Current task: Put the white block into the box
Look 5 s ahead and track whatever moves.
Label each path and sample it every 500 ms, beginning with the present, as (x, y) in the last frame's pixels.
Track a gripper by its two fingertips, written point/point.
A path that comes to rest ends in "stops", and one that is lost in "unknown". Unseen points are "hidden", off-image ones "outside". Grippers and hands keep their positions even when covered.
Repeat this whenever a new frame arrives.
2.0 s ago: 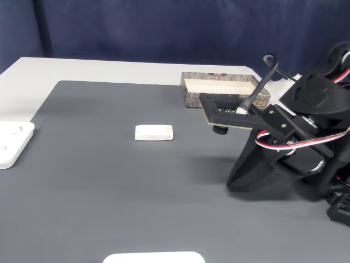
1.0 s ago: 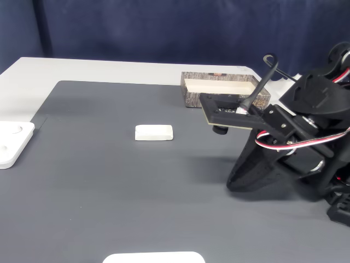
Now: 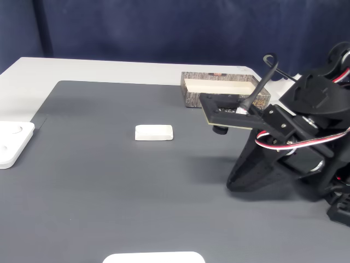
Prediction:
gripper: (234, 194)/(234, 194) (234, 192)/(234, 192) (225, 155)/(225, 155) (207, 118)/(207, 118) (172, 102)/(172, 102) (165, 114)/(165, 114) (159, 114)/(159, 114) (150, 112)/(150, 112) (148, 118)/(148, 118) (146, 117)/(153, 116) (150, 113)/(170, 112)

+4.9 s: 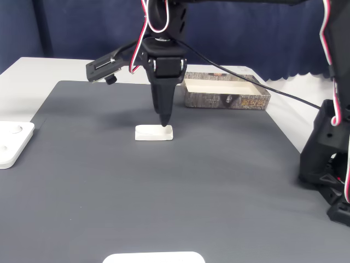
white block: (154, 133) (154, 133) (154, 133) (154, 133) (154, 133) (154, 133) (153, 132) (156, 130) (165, 116) (197, 90) (230, 64)
gripper: (149, 114)/(168, 113) (149, 111)/(173, 110) (147, 119)/(172, 117) (144, 123)/(169, 121) (144, 128)/(168, 125) (144, 129)/(166, 126) (142, 129)/(158, 128) (146, 131)/(157, 130) (150, 108)/(162, 108) (178, 68)/(189, 70) (221, 55)/(231, 59)

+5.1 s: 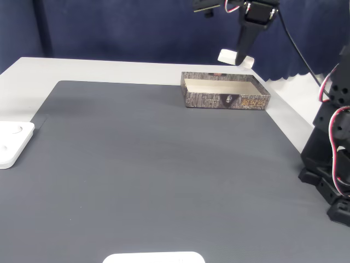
white block: (236, 59) (228, 70) (219, 76) (222, 79) (221, 85) (220, 90) (219, 92) stops
gripper: (228, 54)/(237, 58) (220, 66)/(227, 70) (213, 70)/(219, 74) (216, 71)/(222, 76) (214, 81)/(220, 85) (213, 83)/(219, 88) (211, 80)/(222, 91) (208, 71)/(219, 82) (217, 63)/(229, 72) (216, 71)/(233, 78) (226, 94)/(237, 95)

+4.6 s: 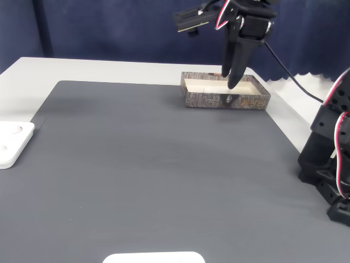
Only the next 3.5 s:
gripper: (216, 75)/(233, 81) (232, 102)/(237, 102) (242, 131)/(242, 131) (230, 138)/(231, 138) (228, 160)/(228, 159) (226, 178)/(226, 178) (228, 189)/(228, 189) (233, 192)/(233, 192)

